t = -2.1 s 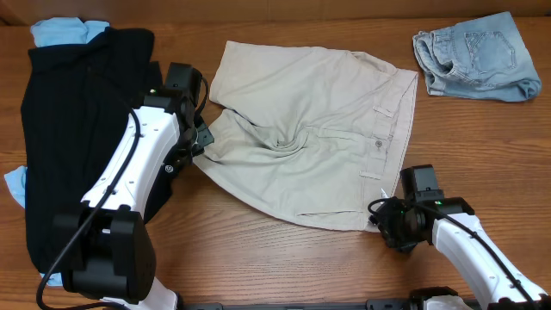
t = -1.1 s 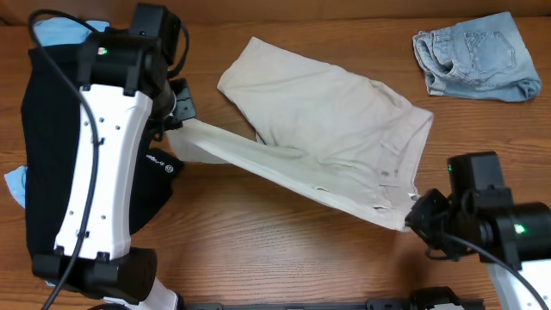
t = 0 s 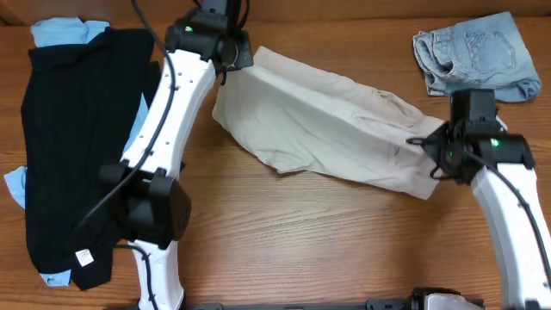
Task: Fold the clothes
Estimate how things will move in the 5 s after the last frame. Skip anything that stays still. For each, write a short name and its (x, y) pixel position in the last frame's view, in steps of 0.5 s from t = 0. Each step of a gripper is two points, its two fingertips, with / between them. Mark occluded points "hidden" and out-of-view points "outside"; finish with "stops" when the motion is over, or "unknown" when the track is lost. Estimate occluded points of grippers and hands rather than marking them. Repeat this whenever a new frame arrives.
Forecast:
beige shorts: (324, 126) (324, 123) (325, 119) (327, 119) (330, 118) (323, 122) (309, 132) (300, 135) (297, 134) stops
robot's left gripper: (230, 54)/(230, 54) (239, 40)/(272, 34) (221, 57)/(260, 52) (244, 76)/(280, 87) (252, 107)/(285, 123) (232, 135)/(268, 141) (216, 158)/(254, 160) (198, 129)/(238, 124) (201, 121)/(228, 119) (207, 135)/(216, 134) (206, 135)/(206, 135)
robot's right gripper: (443, 152)/(443, 152) (425, 113)/(441, 129) (418, 117)/(451, 142) (395, 119)/(435, 129) (392, 121)/(432, 132) (392, 127)/(431, 139) (389, 127)/(428, 139) (381, 132)/(418, 140) (392, 134)/(427, 144) (392, 137)/(420, 148) (385, 134)/(404, 141)

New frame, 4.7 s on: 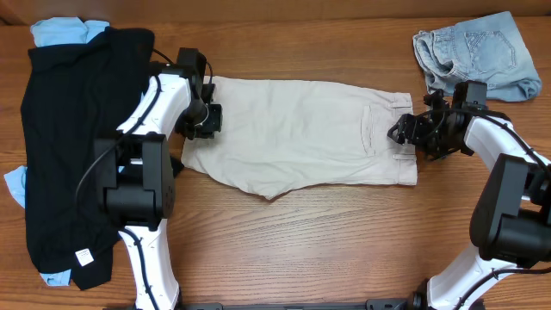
beige shorts: (297, 134) (294, 134) (302, 137) (318, 140) (321, 141) (320, 140) (306, 131) (281, 128) (273, 129) (271, 129) (279, 130)
robot's left gripper: (208, 134)/(211, 134) (205, 133)/(210, 132) (196, 121)/(206, 118) (208, 111)/(208, 111) (236, 117)/(236, 117) (230, 125)/(230, 125) (231, 125)/(231, 125) (232, 125)/(232, 125) (232, 125)/(232, 125) (220, 129)/(220, 129) (170, 97)/(194, 89)
robot's right gripper: (388, 134)/(414, 144) (386, 135)/(398, 140) (393, 143)/(394, 144) (424, 154)/(425, 155) (419, 154)/(420, 155) (420, 150)/(421, 151) (381, 111)/(383, 111) (293, 96)/(294, 96) (246, 108)/(265, 110) (241, 102)/(280, 106) (251, 129)/(284, 132)

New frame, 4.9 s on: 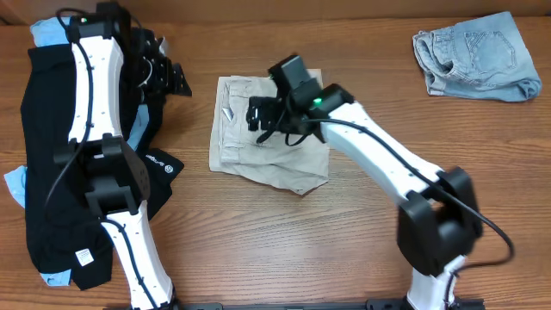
beige shorts: (271, 129) (312, 135) (352, 141) (363, 142) (364, 141) (359, 117) (355, 97) (355, 96) (355, 96) (354, 89) (353, 81)
robot's right gripper: (250, 119)/(286, 122) (261, 153)/(296, 160) (351, 131)/(388, 140) (369, 102)/(405, 121) (324, 157)/(362, 167) (325, 150)/(362, 146) (334, 132)/(366, 114) (321, 89)/(356, 103) (336, 119)/(348, 154) (342, 117)/(346, 151) (350, 118)/(353, 130)

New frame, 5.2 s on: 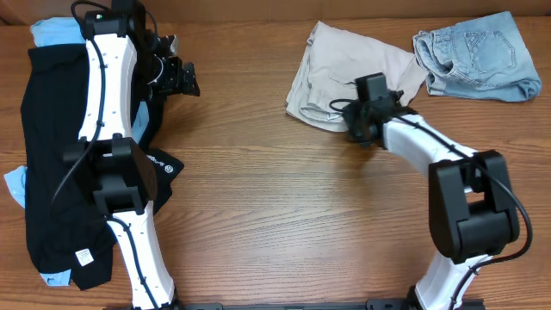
beige shorts: (353, 77) (363, 101) (362, 96) (357, 91) (356, 82) (382, 55) (430, 24) (464, 37) (474, 59) (474, 63) (474, 64)
robot's left gripper: (168, 98)/(199, 92) (168, 99)/(199, 92) (168, 99)/(199, 93) (168, 99)/(199, 93) (168, 99)/(199, 93) (168, 100)/(199, 93) (168, 100)/(199, 93) (169, 100)/(201, 93) (186, 95)/(220, 91) stops
robot's right gripper: (352, 115)/(357, 124) (381, 137)/(392, 152) (356, 116)/(373, 143) (363, 126)/(365, 129) (362, 104)/(363, 104) (390, 51)/(391, 51) outside (499, 8)/(500, 8) (500, 76)/(510, 98) (520, 34)/(549, 47) (450, 44)/(490, 52)

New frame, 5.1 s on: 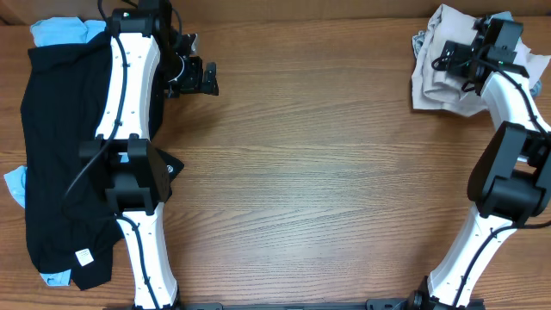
robot's left gripper: (180, 95)/(218, 91) (179, 91)/(216, 88) (179, 91)/(216, 87) (179, 91)/(216, 87) (179, 90)/(216, 87) (179, 90)/(216, 87) (179, 90)/(216, 87) (179, 90)/(216, 87) (179, 90)/(216, 87) (174, 83)/(213, 81) (37, 83)/(116, 81)
robot's right gripper: (446, 55)/(484, 64) (463, 8)/(506, 18) outside outside (459, 48)/(535, 28) (382, 169)/(430, 152) (391, 173)/(438, 165) (393, 176)/(440, 172) stops

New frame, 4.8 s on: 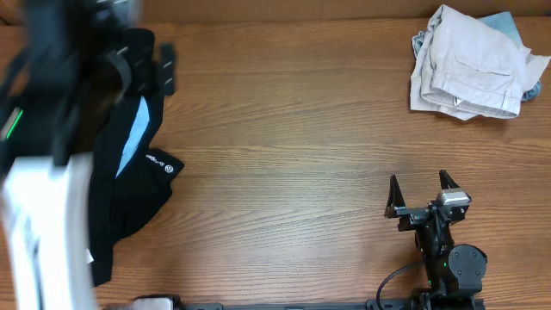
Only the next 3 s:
robot's left gripper: (112, 57)/(171, 60) (22, 176)/(106, 166) (109, 144)/(167, 146) (126, 172)/(175, 169) (136, 186)/(182, 181) stops

